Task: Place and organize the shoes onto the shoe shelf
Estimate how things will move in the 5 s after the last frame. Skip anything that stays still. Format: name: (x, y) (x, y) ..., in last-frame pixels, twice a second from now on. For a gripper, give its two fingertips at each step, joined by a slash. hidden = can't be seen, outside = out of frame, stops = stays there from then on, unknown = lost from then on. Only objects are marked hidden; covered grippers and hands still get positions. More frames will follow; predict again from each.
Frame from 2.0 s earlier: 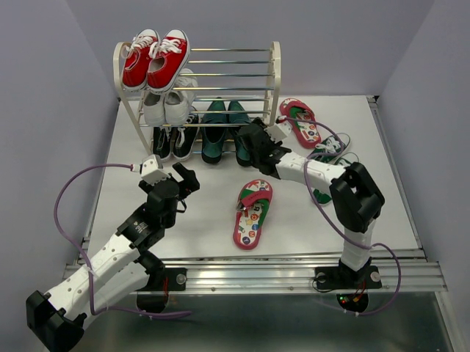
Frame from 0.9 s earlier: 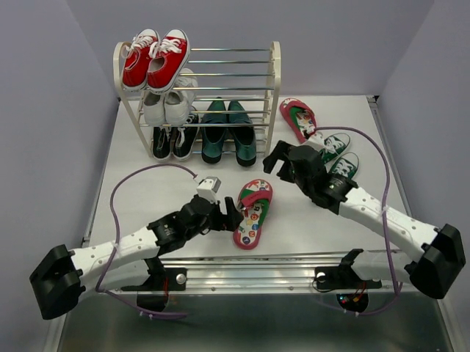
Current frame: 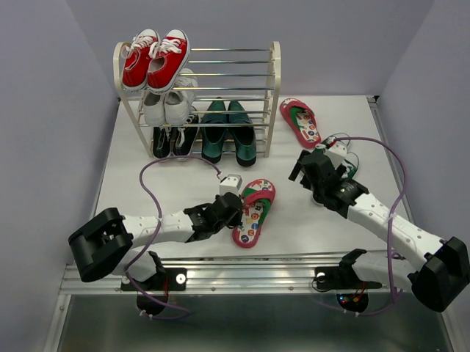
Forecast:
pink patterned flip-flop: (253, 213) (256, 210) (253, 194) (239, 157) (219, 132) (218, 117) (218, 102) (217, 100) (217, 100) (215, 102) (213, 104)
robot's left gripper: (241, 212)/(241, 212) (244, 207)/(244, 207) (242, 194)/(242, 194) (228, 160)/(228, 160) (212, 135)/(212, 135) (209, 119)/(209, 119) (209, 102)/(209, 102) (208, 100)/(208, 100) (207, 98)/(207, 98) (194, 99)/(208, 96) (195, 99)/(212, 96)
robot's right gripper: (296, 169)/(319, 179) (297, 172)/(321, 181) (305, 170)/(329, 181) (308, 169)/(331, 180) (309, 167)/(332, 179) stops

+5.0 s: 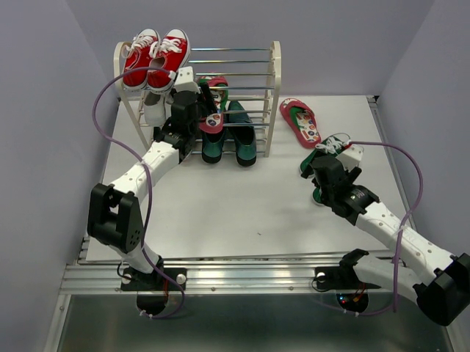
pink patterned flip-flop: (300, 122) (300, 122) (300, 122) (300, 122) (300, 122) (300, 122) (300, 123) (300, 124) (311, 116) (293, 137) (262, 157)
robot's left gripper: (194, 98)/(212, 95) (198, 102)/(215, 99) (200, 103)/(219, 99) (198, 112)/(218, 107) (200, 111)/(225, 109) (194, 170)/(216, 167) (177, 180)/(199, 173) (176, 180)/(199, 173) (176, 179)/(199, 171) (176, 177)/(198, 170) (175, 176)/(196, 168)
robot's right gripper: (311, 165)/(335, 176) (312, 164)/(336, 176) (311, 165)/(335, 176) (308, 166)/(332, 176) (303, 156)/(328, 164) (307, 140)/(331, 143) (306, 118)/(326, 117) (308, 119)/(311, 119) (321, 108)/(322, 108) (315, 135)/(316, 136) (269, 155)/(269, 154)

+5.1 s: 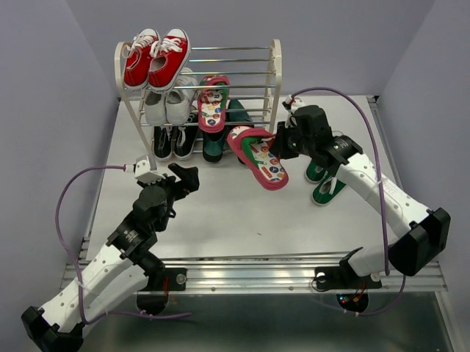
pink patterned flip-flop: (257, 156) (253, 128) (250, 120) (247, 104) (242, 99) (242, 96) (244, 99) stops
robot's left gripper: (174, 176)/(195, 167) (173, 177)/(194, 169) (172, 178)/(193, 170) (172, 179)/(192, 170) (172, 179)/(193, 171) (172, 179)/(193, 171) (173, 179)/(194, 171) (173, 180)/(194, 172) (182, 184)/(203, 176) (234, 181)/(258, 184) (297, 166)/(317, 179)
robot's right gripper: (268, 149)/(269, 149) (268, 123)/(270, 123) (264, 118)/(266, 118) (259, 101)/(260, 101) (256, 96)/(257, 96) (254, 93)/(255, 94) (244, 87)/(265, 95) (231, 95)/(256, 99) (270, 140)/(294, 146) (329, 157)/(349, 172) (350, 156)/(369, 174)

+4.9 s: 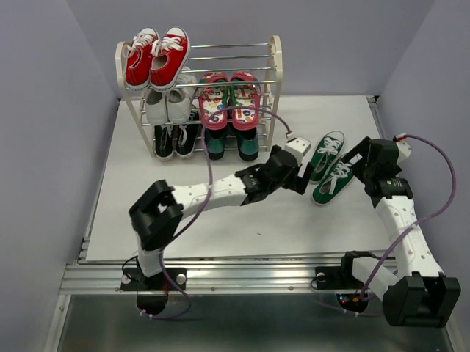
green sneaker with white laces: (325, 157) (325, 157) (325, 157) (325, 157) (326, 156) (303, 156) (287, 147) (285, 129) (261, 89) (214, 51) (207, 67)
robot's left gripper: (286, 167)/(308, 180) (303, 162)/(321, 175) (305, 168)/(321, 180) (308, 164)/(323, 175) (314, 167)/(321, 172) (307, 170)/(307, 170) (279, 158)/(280, 159) (279, 153)/(280, 154) (257, 114)/(258, 115) (220, 73)/(221, 73) (211, 59)/(212, 59)

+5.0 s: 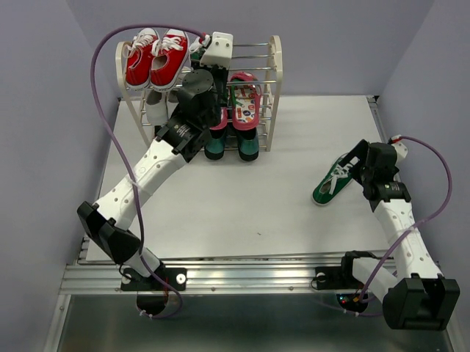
green sneaker with white laces: (336, 179) (336, 179) (336, 179) (336, 179) (336, 179) (336, 179) (337, 180) (327, 134) (311, 66) (258, 36) (254, 37)
robot's left gripper: (210, 59)/(211, 59) (203, 59)/(205, 59) (183, 67)/(214, 76) (179, 59)/(212, 65) (164, 76)/(198, 81) (164, 122)/(192, 120) (160, 153)/(184, 144) (160, 154)/(184, 146) (160, 154)/(184, 145) (158, 155)/(182, 146) (156, 156)/(179, 145)
robot's right gripper: (345, 159)/(365, 176) (345, 160)/(365, 176) (344, 161)/(364, 177) (334, 167)/(354, 181) (319, 177)/(341, 189) (315, 187)/(333, 196) (325, 193)/(328, 194) (337, 165)/(337, 165) (325, 86)/(325, 86) (259, 52)/(259, 52) (251, 60)/(251, 60)

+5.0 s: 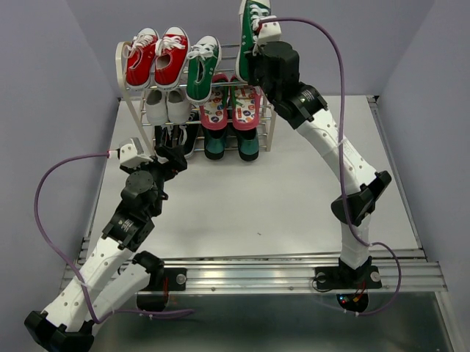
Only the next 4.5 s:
green sneaker with white laces: (203, 70) (203, 70) (203, 70) (203, 70) (203, 70) (203, 69) (209, 63) (215, 57) stops
green sneaker with white laces: (254, 37) (261, 38) (258, 45) (255, 50) stops
robot's left gripper: (156, 156)/(179, 145) (156, 156)/(179, 145) (155, 155)/(179, 144) (167, 124)/(194, 122) (180, 96)/(210, 98) (189, 85)/(212, 86) (208, 75)/(210, 75) (209, 68)/(228, 68) (197, 68)/(228, 68) (158, 149)/(183, 137)
robot's right gripper: (252, 60)/(252, 60) (260, 60)/(260, 60) (258, 53)/(273, 50) (255, 54)/(279, 50) (279, 45)/(300, 45) (276, 50)/(287, 50) (275, 52)/(278, 52) (274, 57)/(279, 57) (265, 70)/(291, 67) (285, 95)/(313, 95)

